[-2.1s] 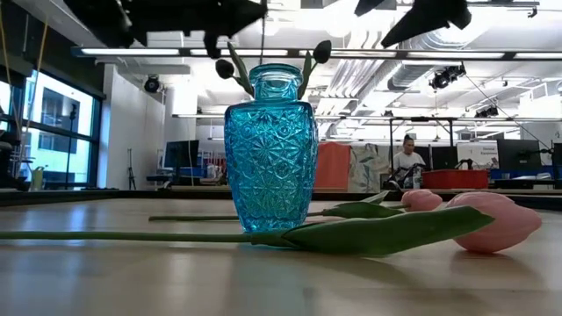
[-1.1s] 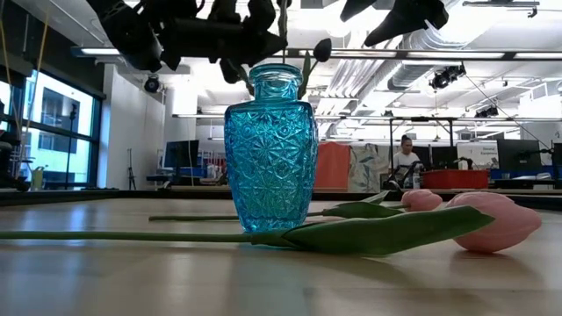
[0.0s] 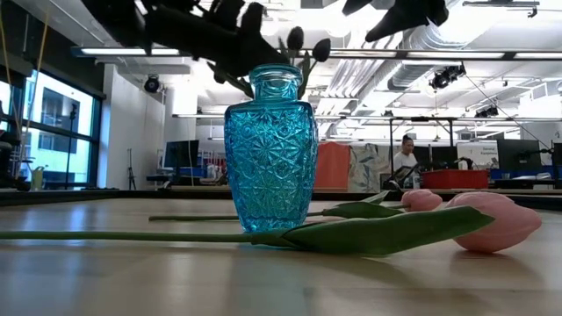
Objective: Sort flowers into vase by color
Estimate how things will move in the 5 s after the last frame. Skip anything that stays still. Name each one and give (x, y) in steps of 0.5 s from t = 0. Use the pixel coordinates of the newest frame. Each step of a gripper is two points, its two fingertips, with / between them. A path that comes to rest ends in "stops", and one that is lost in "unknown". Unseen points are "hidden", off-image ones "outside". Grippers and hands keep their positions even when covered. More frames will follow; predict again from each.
blue glass vase: (271, 157) (271, 157) (271, 157) (273, 156) (275, 155) (288, 144) stops
pink tulip: (332, 210) (332, 210) (332, 210) (332, 210) (332, 210) (332, 210) (332, 210) (333, 168) (326, 123) (308, 74) (290, 25)
robot's left gripper: (281, 66)/(287, 60) (250, 28)/(255, 13) (249, 89)/(250, 67) (295, 113)/(299, 92) (286, 148)/(287, 136) (298, 141)/(301, 129) (328, 184)/(337, 180) (329, 220)/(335, 222) (321, 70)/(321, 70) outside outside
robot's right gripper: (346, 17)/(367, 41) outside/(368, 5) (401, 7)/(413, 29) outside/(460, 29) outside/(461, 28) outside/(461, 27) outside/(457, 27) outside/(456, 26) outside/(456, 5) outside outside

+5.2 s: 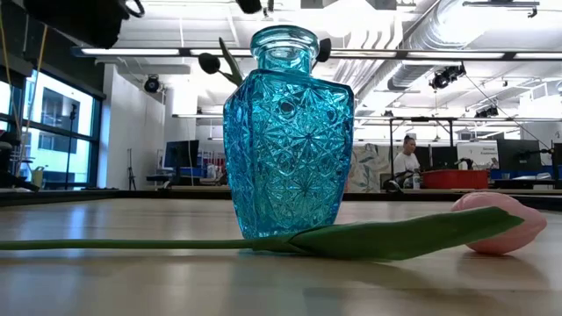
pink tulip: (283, 5) (292, 28) (298, 56) stops
robot's left gripper: outside outside outside (207, 29)/outside (112, 146)/(29, 125) (152, 221)/(85, 213) (160, 241)/(117, 248) (54, 264)/(50, 265) outside outside outside

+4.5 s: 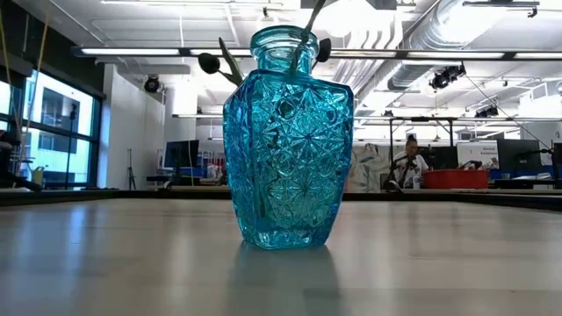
pink tulip: hidden hidden hidden hidden hidden hidden hidden hidden (283, 37) (294, 44) (293, 60)

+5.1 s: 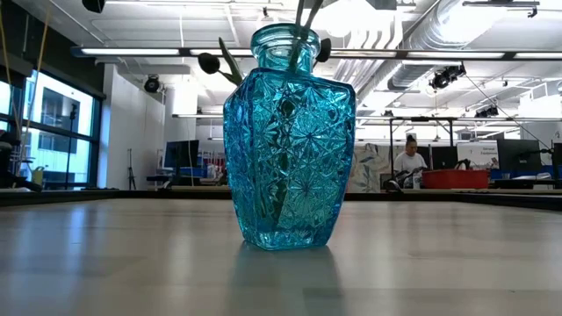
robot's left gripper: outside outside outside outside (160, 68)/(160, 68) (158, 73)/(158, 73) stops
robot's right gripper: outside outside outside outside outside outside (476, 21)/(476, 21) (465, 37)/(465, 37) (456, 48)/(456, 48) (453, 68)/(453, 68) (448, 70)/(448, 70)

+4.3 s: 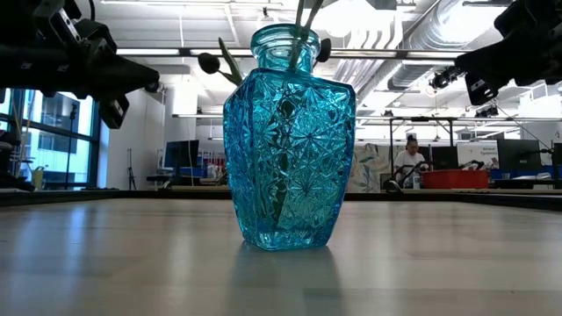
robot's left gripper: (158, 76)/(158, 76) (157, 76)/(157, 76) (157, 77)/(157, 77) (155, 69)/(155, 69) (132, 17)/(132, 17) (129, 10)/(129, 10) (134, 56)/(134, 56) (134, 64)/(134, 64) stops
robot's right gripper: (457, 62)/(457, 62) (450, 68)/(450, 68) (449, 79)/(449, 79) (451, 69)/(451, 69) (458, 68)/(458, 68) stops

